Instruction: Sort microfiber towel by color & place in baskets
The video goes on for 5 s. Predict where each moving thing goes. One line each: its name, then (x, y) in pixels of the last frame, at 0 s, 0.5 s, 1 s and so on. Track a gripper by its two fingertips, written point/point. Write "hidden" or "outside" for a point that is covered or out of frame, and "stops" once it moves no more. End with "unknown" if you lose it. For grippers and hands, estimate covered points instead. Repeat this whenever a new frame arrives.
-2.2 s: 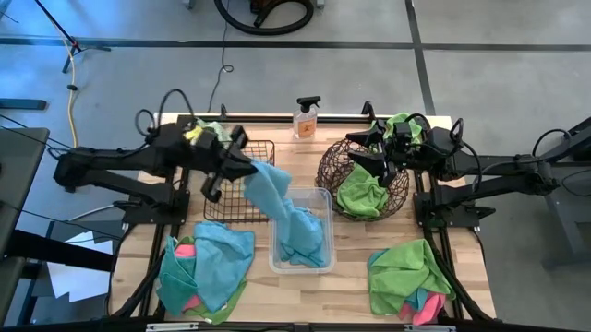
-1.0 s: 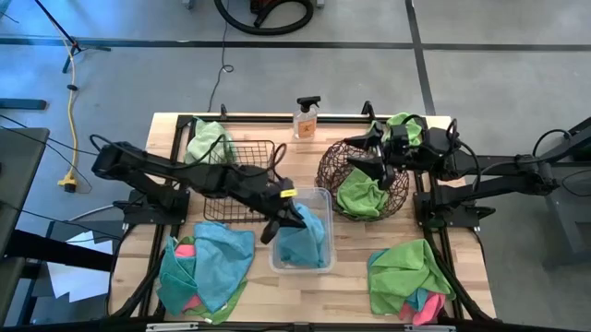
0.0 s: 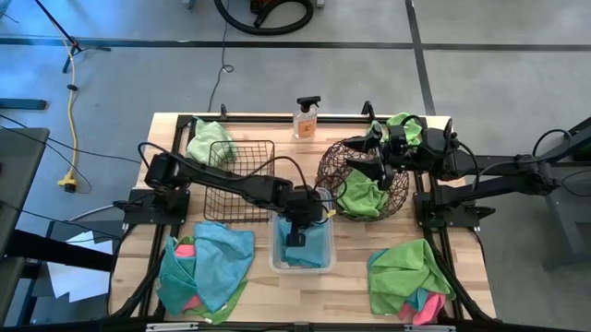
blue microfiber towel: (211, 265) (211, 265) (211, 265) (211, 265) (211, 265) (211, 265) (211, 265) (211, 265) (211, 264) (214, 245) (217, 226)
robot's left gripper: (312, 224)/(312, 224) (309, 225)/(308, 229) (300, 212)/(298, 226) (287, 187)/(284, 202) (239, 219)/(237, 235) (205, 256)/(213, 269) (194, 253)/(204, 265) (196, 254)/(205, 265) (198, 260)/(198, 261) (191, 238)/(191, 238) (189, 236)/(189, 236)
robot's right gripper: (346, 160)/(343, 144) (346, 160)/(343, 144) (346, 159)/(344, 143) (355, 153)/(350, 136) (352, 153)/(348, 136) (350, 156)/(347, 138) (349, 157)/(346, 139) (349, 156)/(346, 139) stops

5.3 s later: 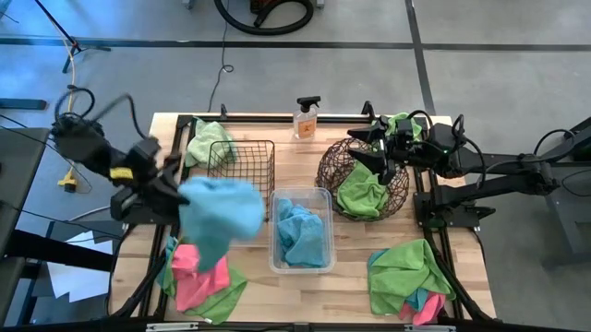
blue microfiber towel: (219, 215) (235, 179) (262, 176) (295, 195) (317, 220) (309, 228) (304, 232) (305, 236) stops
robot's left gripper: (192, 200)/(192, 200) (212, 158)/(212, 158) (238, 157)/(238, 157) (291, 184)/(291, 184) (315, 214)/(315, 214) (296, 224)/(296, 224) (297, 218)/(297, 218) (307, 218)/(307, 218) (302, 224)/(302, 224) (298, 232)/(298, 232) (299, 236)/(299, 236)
robot's right gripper: (349, 150)/(348, 133) (352, 148)/(349, 132) (357, 148)/(352, 131) (374, 146)/(367, 127) (380, 146)/(373, 127) (378, 147)/(371, 128) (377, 148)/(371, 128) (374, 149)/(368, 130) (373, 150)/(368, 130) (369, 154)/(365, 133) (367, 156)/(363, 136)

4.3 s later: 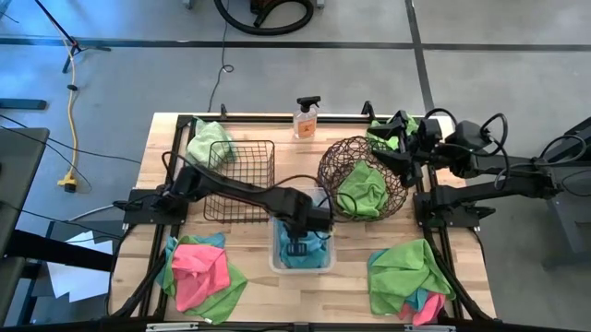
robot's left gripper: (299, 229)/(299, 229) (297, 236)/(297, 236) (299, 235)/(299, 238) (298, 223)/(299, 234) (293, 205)/(294, 218) (305, 182)/(306, 196) (286, 160)/(285, 174) (274, 149)/(273, 163) stops
robot's right gripper: (372, 151)/(368, 131) (367, 156)/(363, 135) (367, 156)/(363, 136) (366, 156)/(363, 136) (366, 155)/(363, 136) (367, 155)/(363, 135) (353, 151)/(352, 133) (343, 155)/(343, 137) (355, 202)/(350, 193) (394, 262)/(403, 254) (405, 275)/(416, 262)

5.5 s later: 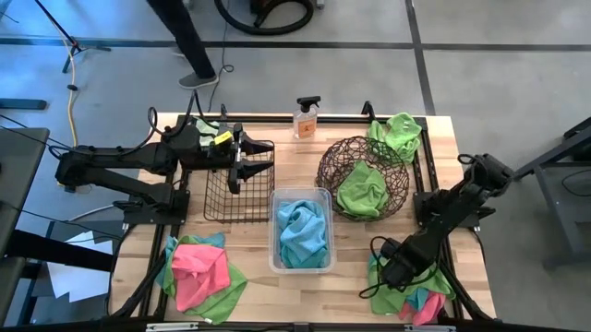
green microfiber towel: (406, 276) (406, 278) (406, 255) (350, 218) (353, 193) (355, 168) (360, 146) (368, 154) (368, 179) (365, 190) (365, 192)
robot's left gripper: (274, 149)/(274, 163) (274, 154)/(273, 167) (274, 155)/(272, 169) (269, 150)/(267, 164) (266, 142)/(263, 157) (266, 142)/(264, 157) (265, 139)/(263, 153) stops
robot's right gripper: (407, 274)/(413, 265) (412, 268)/(412, 267) (418, 248)/(418, 248) (362, 213)/(362, 213) (363, 157)/(363, 157) (365, 147)/(365, 147) (369, 145)/(369, 145) (380, 144)/(380, 143) (375, 169)/(375, 169) (368, 192)/(368, 192) (368, 195)/(369, 195)

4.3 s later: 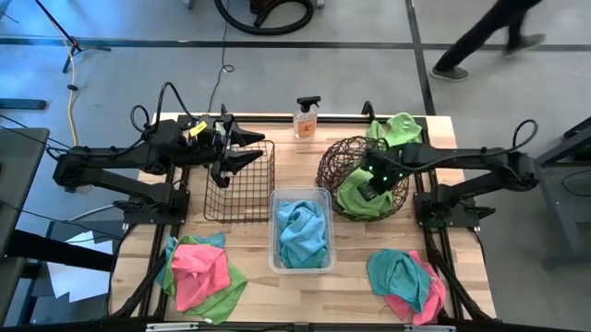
robot's right gripper: (373, 191)/(373, 191) (369, 192)/(369, 192) (365, 198)/(372, 197) (360, 199)/(373, 195) (360, 182)/(372, 173) (372, 169)/(384, 163) (357, 140)/(367, 132) (370, 96)/(386, 95) (392, 111)/(406, 115) (395, 142)/(407, 150) (395, 145)/(405, 156)

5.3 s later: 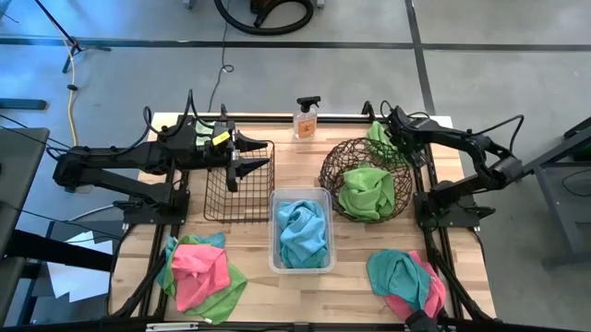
light green microfiber towel: (392, 143) (392, 143) (391, 141) (390, 117) (404, 80) (386, 106) (374, 132) (385, 149) (378, 171) (370, 182) (368, 184)
robot's right gripper: (398, 146)/(406, 155) (403, 150)/(403, 150) (405, 136)/(405, 136) (404, 99)/(404, 99) (422, 60)/(422, 60) (391, 83)/(391, 83) (395, 119)/(395, 119) (399, 132)/(399, 132) (382, 156)/(382, 156) (376, 167)/(376, 167) (368, 170)/(368, 170)

